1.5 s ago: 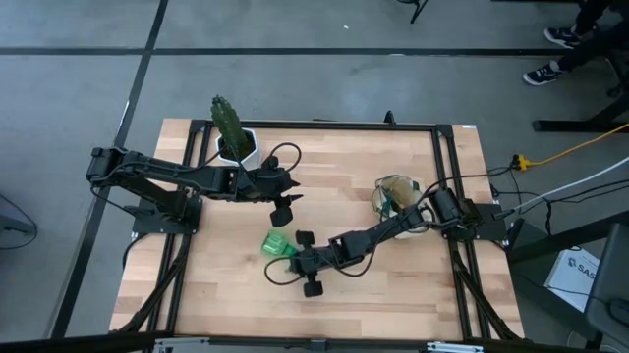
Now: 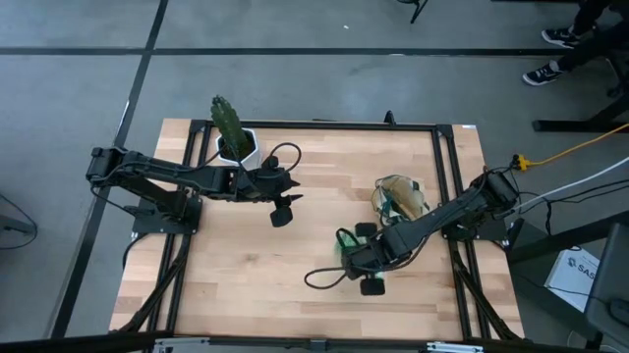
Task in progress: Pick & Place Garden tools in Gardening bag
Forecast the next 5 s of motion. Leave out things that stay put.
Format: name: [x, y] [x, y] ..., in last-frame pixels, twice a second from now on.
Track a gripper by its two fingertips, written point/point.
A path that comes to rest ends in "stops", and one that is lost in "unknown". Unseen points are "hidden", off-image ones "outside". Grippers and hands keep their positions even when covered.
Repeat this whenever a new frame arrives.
green spray bottle: [357, 252] [356, 251] [356, 250] [356, 250] [356, 250] [355, 250] [351, 252] [347, 249] [344, 244] [350, 227] [366, 204]
robot's right gripper: [358, 265]/[358, 263] [375, 268]/[375, 266] [375, 283]/[375, 282] [367, 269]/[367, 268] [365, 269]/[373, 255] [359, 260]/[368, 242] [352, 265]/[360, 246] [349, 259]/[356, 245] [347, 252]/[352, 244] [345, 242]/[350, 234] [357, 215]/[362, 207]

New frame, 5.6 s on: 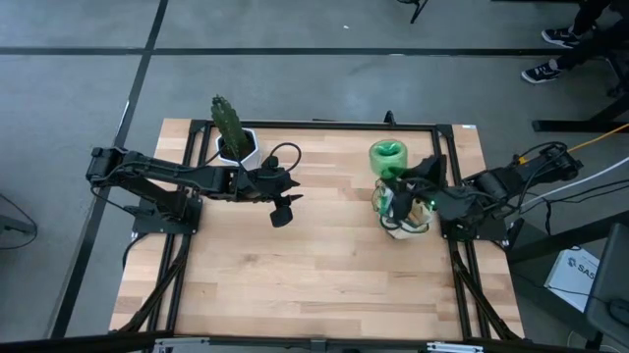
green spray bottle: [393, 170] [403, 169] [406, 173] [405, 176] [401, 181] [395, 187] [390, 192] [391, 194] [393, 199] [394, 204] [395, 205]
patterned gardening bag: [401, 206] [401, 206] [401, 206] [401, 206] [401, 207] [400, 209] [395, 212] [395, 213] [396, 217] [398, 221] [399, 223]
robot's right gripper: [382, 178]/[388, 171] [399, 173]/[407, 168] [400, 178]/[408, 173] [402, 182]/[410, 178] [399, 186]/[407, 181] [395, 193]/[403, 187] [390, 201]/[397, 196] [391, 200]/[398, 194] [398, 213]/[404, 206] [402, 221]/[408, 209] [405, 226]/[413, 213]

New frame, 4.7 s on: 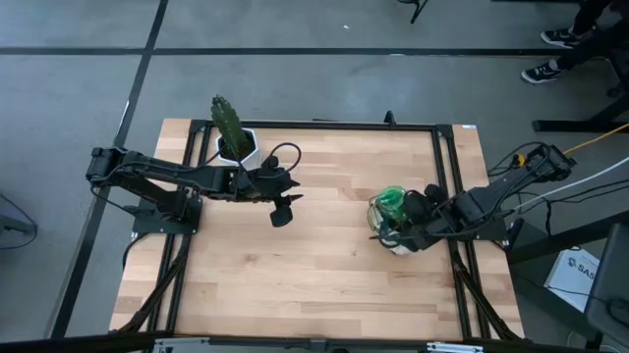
green spray bottle: [395, 206] [395, 205] [403, 215] [413, 227] [425, 239] [434, 247] stops
patterned gardening bag: [398, 223] [399, 223] [407, 231] [416, 241] [429, 251] [438, 257] stops
robot's right gripper: [401, 222]/[408, 209] [398, 208]/[406, 197] [398, 210]/[400, 207] [409, 218]/[411, 216] [428, 250]/[430, 248] [447, 259]/[449, 257] [437, 263]/[439, 261] [414, 239]/[415, 237] [379, 236]/[379, 236] [374, 212]/[374, 212] [373, 191]/[373, 191]

